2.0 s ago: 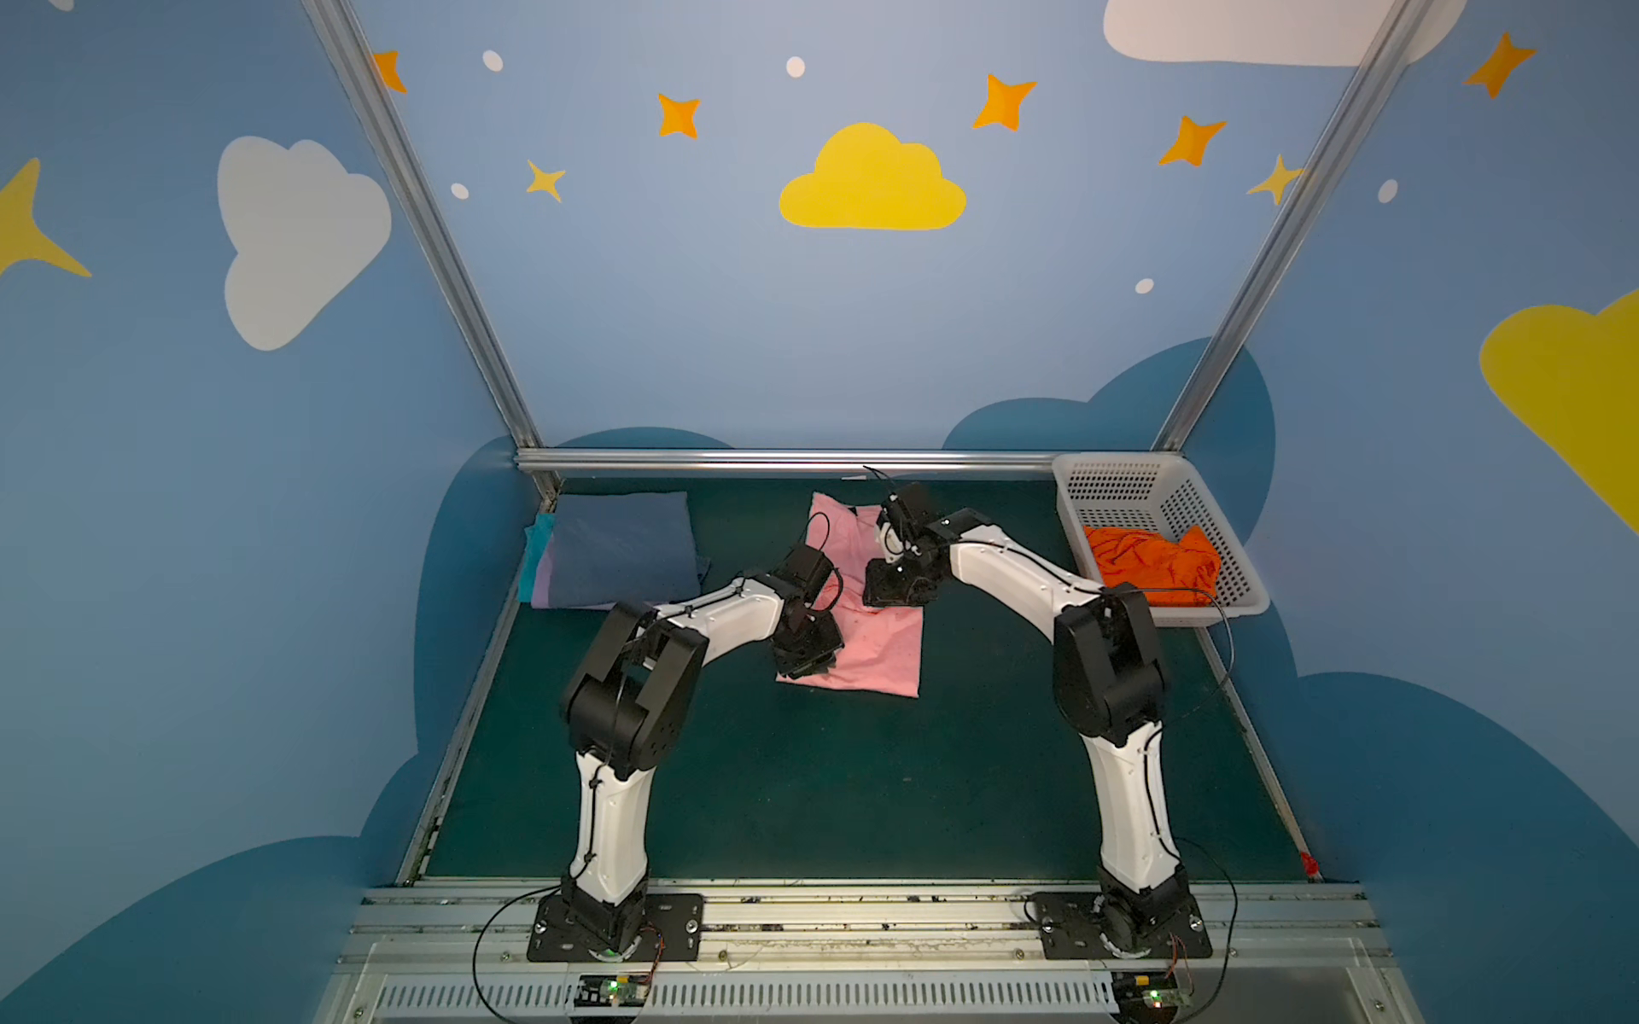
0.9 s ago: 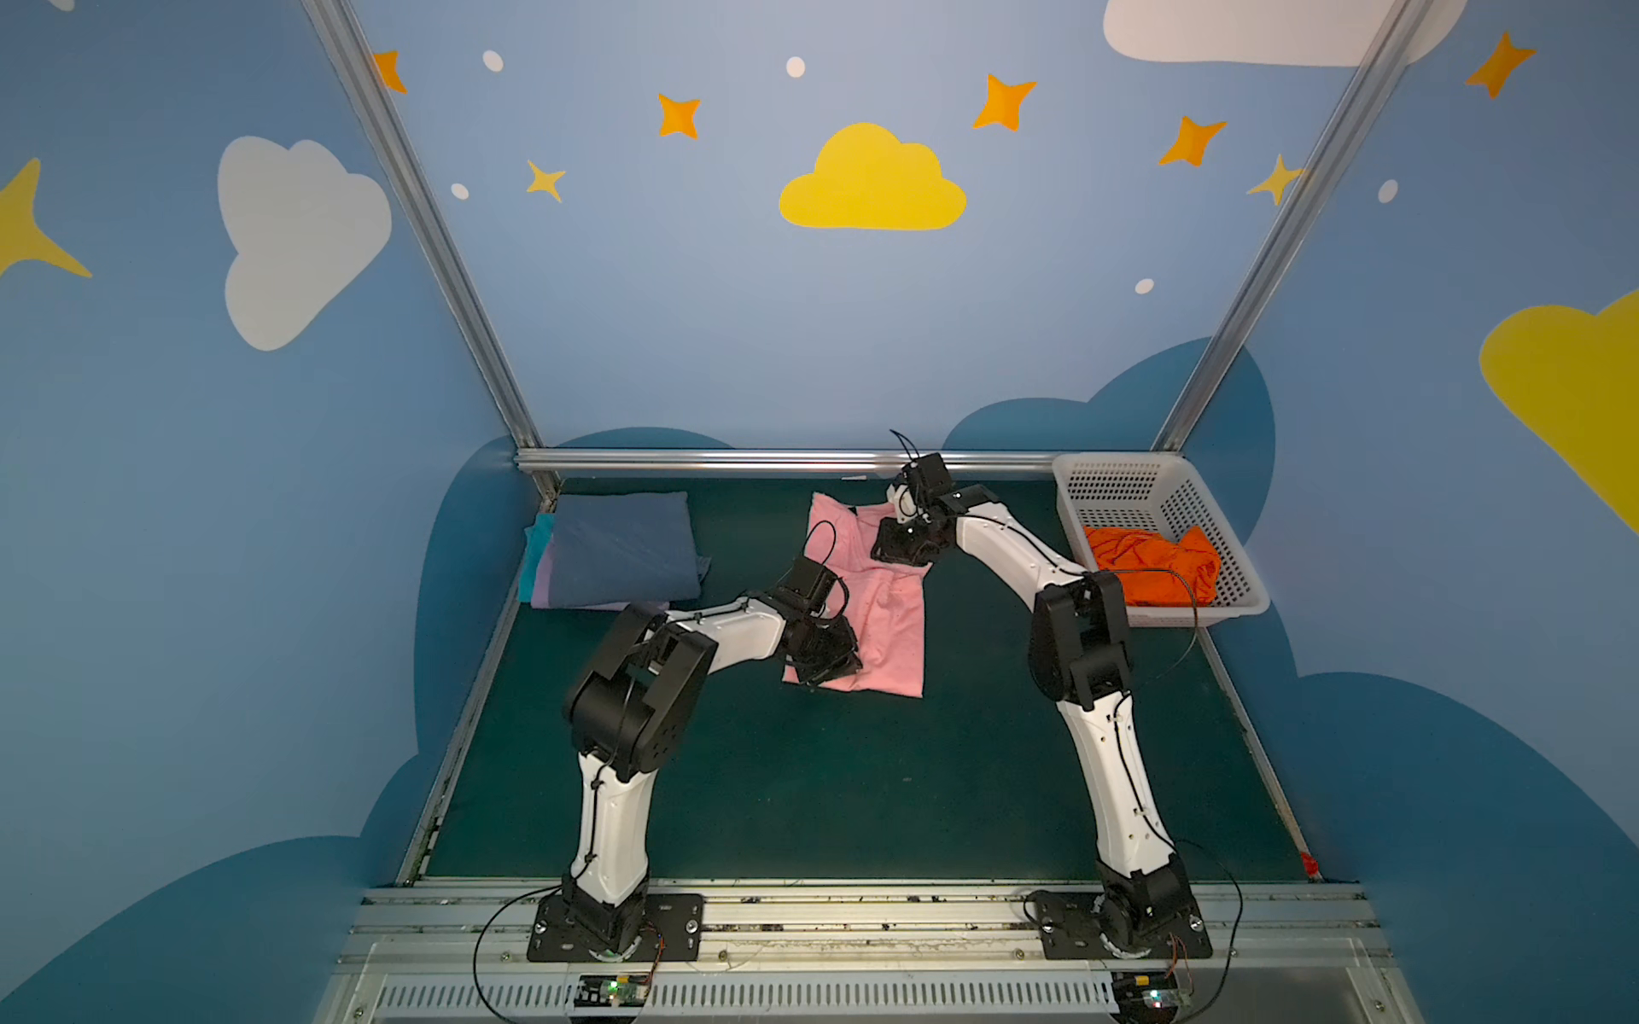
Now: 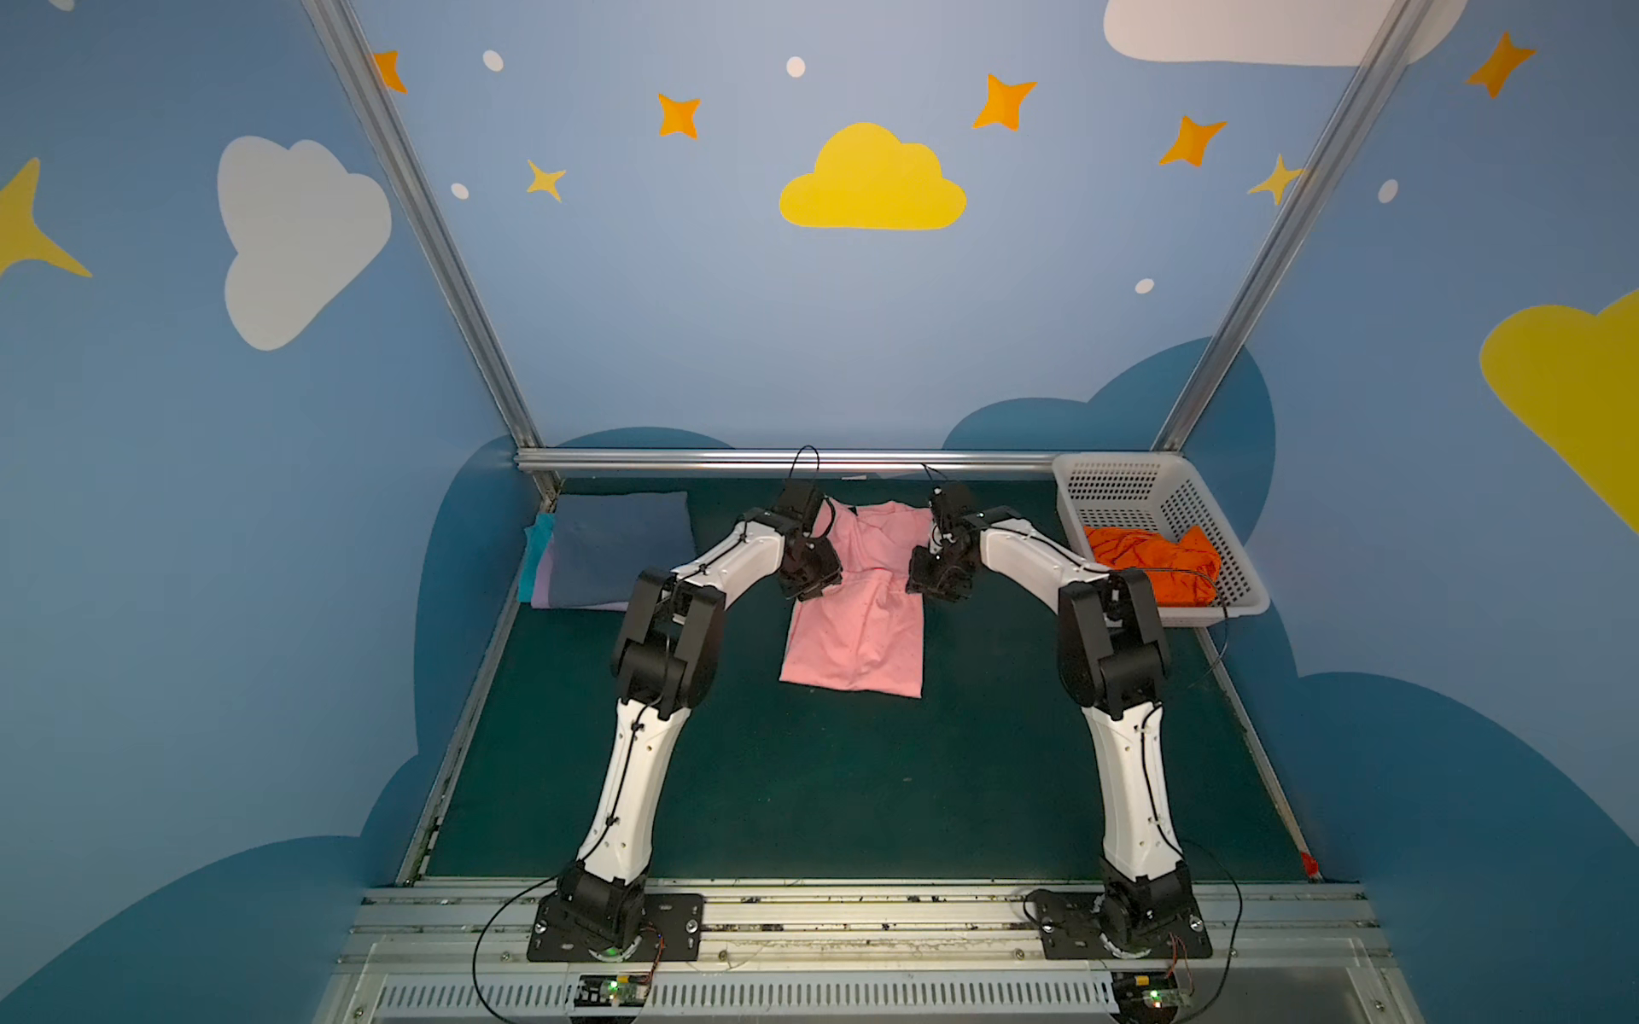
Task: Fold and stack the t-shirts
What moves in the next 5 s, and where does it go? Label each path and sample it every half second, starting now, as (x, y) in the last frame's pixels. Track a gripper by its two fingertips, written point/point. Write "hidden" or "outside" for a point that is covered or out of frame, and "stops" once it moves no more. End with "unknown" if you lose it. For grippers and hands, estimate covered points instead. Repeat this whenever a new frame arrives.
left gripper: (819, 596)/(840, 581) (794, 581)/(812, 563) (789, 581)/(807, 563) (794, 581)/(814, 563) (806, 575)/(821, 561) (813, 575)/(822, 567) (806, 572)/(813, 565) (792, 565)/(800, 558) (758, 627)/(778, 607) (769, 669)/(788, 648) (781, 676)/(790, 666)
right gripper: (912, 591)/(909, 579) (919, 584)/(917, 573) (912, 579)/(909, 573) (912, 579)/(909, 573) (912, 580)/(909, 573) (912, 581)/(909, 573) (912, 581)/(909, 573) (912, 581)/(909, 573) (928, 638)/(921, 623) (899, 667)/(894, 651) (889, 679)/(886, 672)

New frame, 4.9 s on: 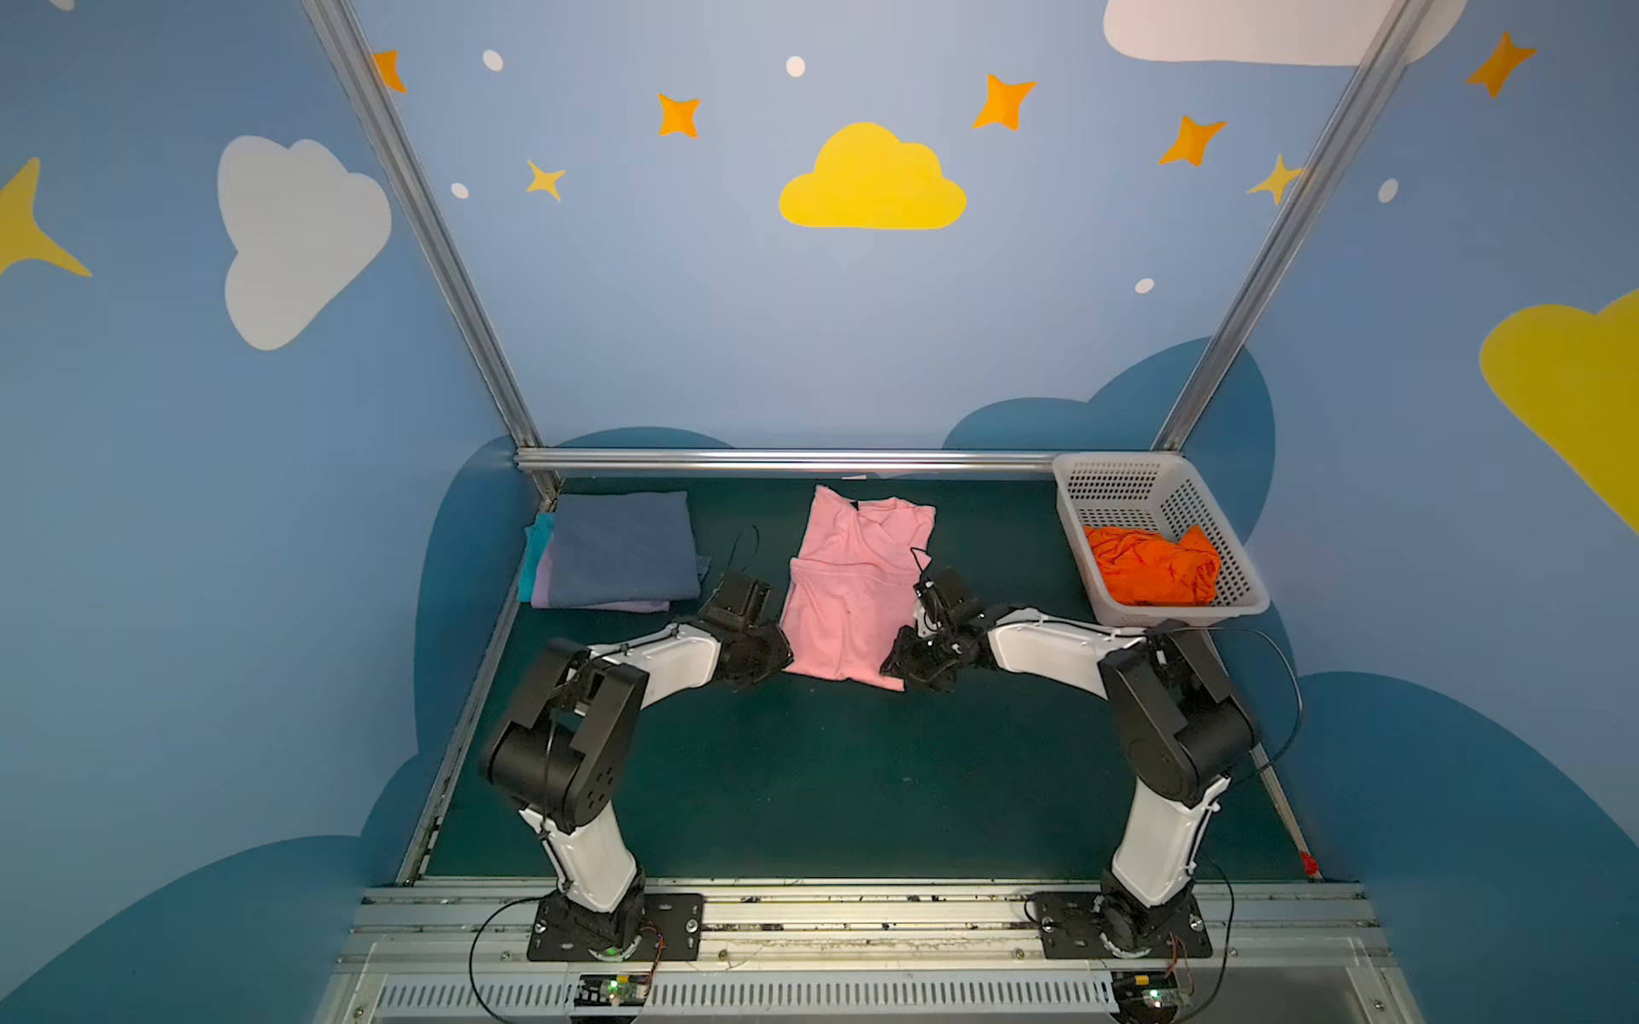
pink t-shirt: (855, 591) (853, 612) (840, 639) (828, 660) (822, 660) (830, 632) (825, 622) stops
left gripper: (781, 671)/(791, 660) (779, 696)/(786, 689) (769, 692)/(775, 684) (760, 677)/(765, 670) (758, 625)/(766, 617) (761, 594)/(768, 586) (730, 573)/(753, 550) (747, 618)/(769, 595) (759, 646)/(779, 623) (760, 649)/(781, 624) (768, 636)/(781, 620)
right gripper: (886, 673)/(884, 666) (899, 704)/(894, 696) (909, 690)/(905, 682) (912, 670)/(909, 662) (889, 637)/(886, 630) (891, 591)/(889, 584) (925, 586)/(912, 568) (889, 594)/(880, 581) (882, 602)/(875, 592) (918, 611)/(910, 599) (934, 621)/(926, 608)

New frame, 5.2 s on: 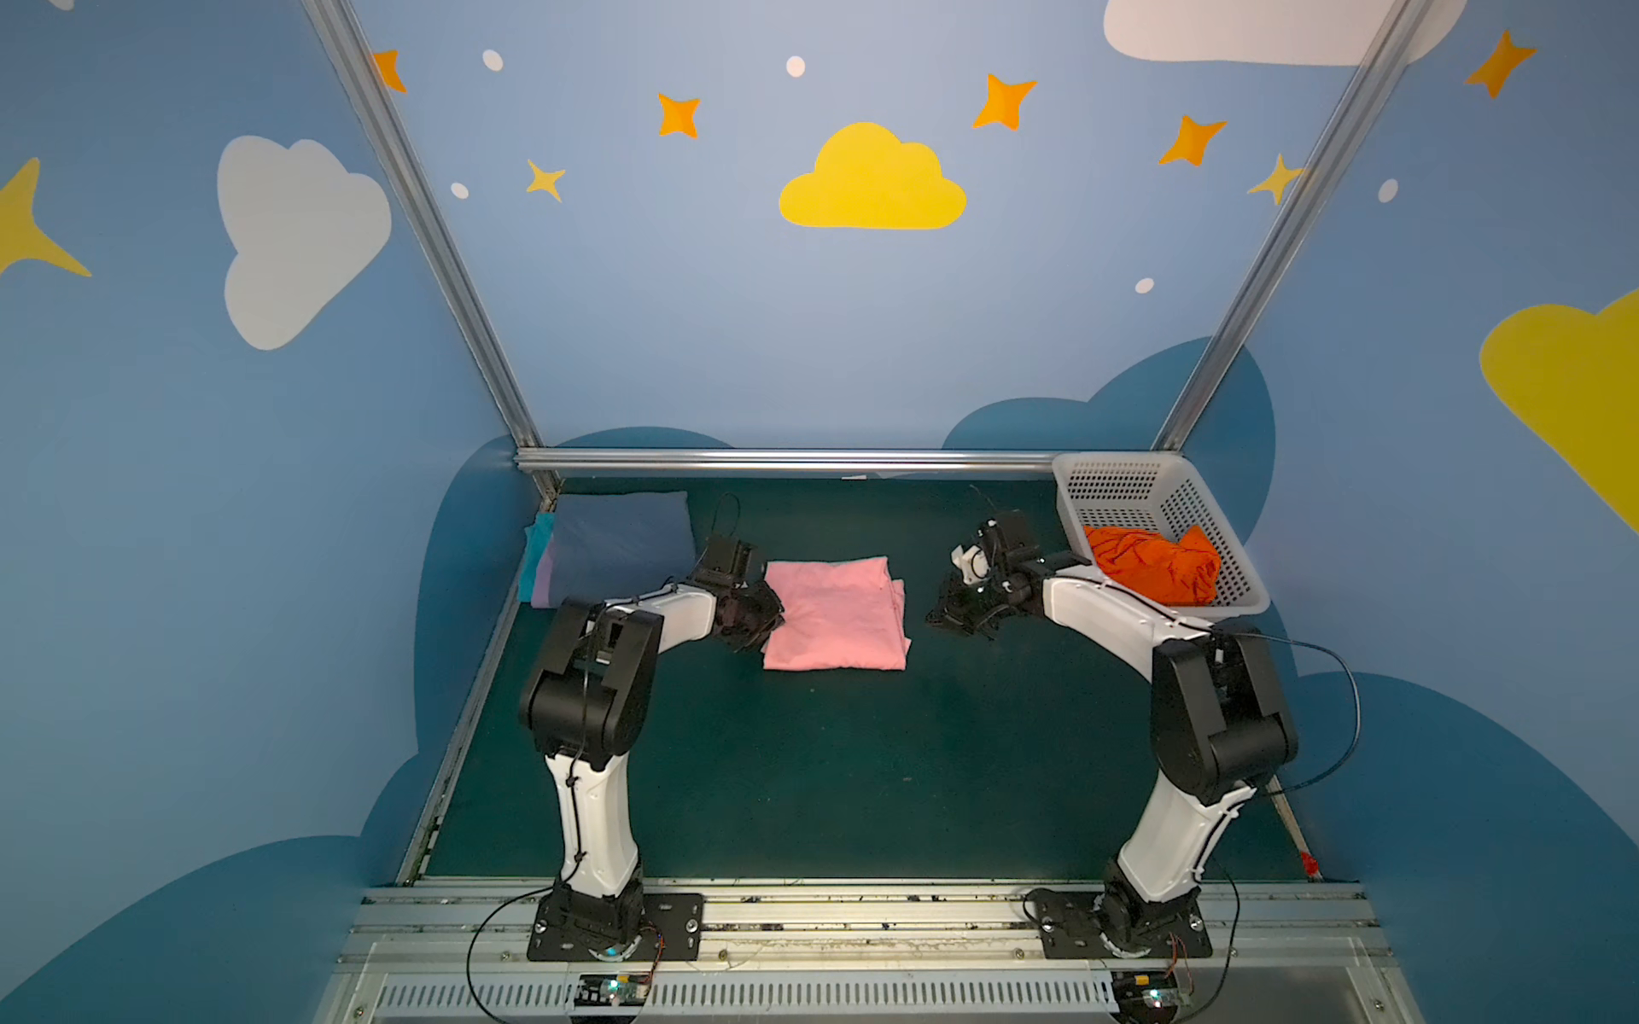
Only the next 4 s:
pink t-shirt: (835, 614) (784, 584) (679, 556) (651, 550) (621, 559) stops
left gripper: (773, 627)/(781, 617) (732, 558)/(743, 548) (632, 523)/(642, 513) (609, 514)/(619, 503) (572, 548)/(585, 534) (574, 587)/(594, 565) (621, 659)/(648, 644) (649, 642)/(672, 685) (656, 629)/(675, 669)
right gripper: (935, 625)/(927, 612) (937, 643)/(930, 632) (933, 645)/(925, 635) (927, 656)/(919, 646) (927, 658)/(917, 648) (939, 650)/(931, 637) (993, 624)/(984, 599) (1024, 659)/(1025, 614) (1045, 691)/(1051, 649)

